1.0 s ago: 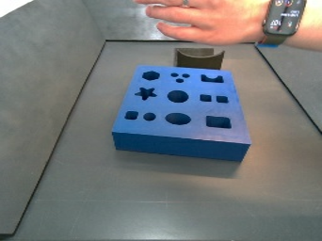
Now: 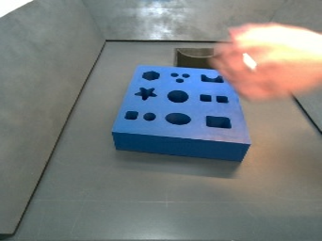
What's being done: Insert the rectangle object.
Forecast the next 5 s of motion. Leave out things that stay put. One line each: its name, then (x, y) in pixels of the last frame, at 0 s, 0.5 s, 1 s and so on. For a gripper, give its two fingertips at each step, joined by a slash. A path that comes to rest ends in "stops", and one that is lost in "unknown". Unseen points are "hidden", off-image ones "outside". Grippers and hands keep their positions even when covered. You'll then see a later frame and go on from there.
light blue rectangular peg: hidden hidden hidden (180, 3) (187, 33) (202, 39) (217, 52) (227, 70) (234, 79) (234, 92) (229, 95)
gripper: outside outside outside outside (204, 32)/(180, 25) (220, 35)/(198, 27) (236, 53)/(218, 44) (238, 72)/(226, 61) (245, 88)/(235, 74) (243, 100)/(236, 87) (236, 102)/(231, 89)

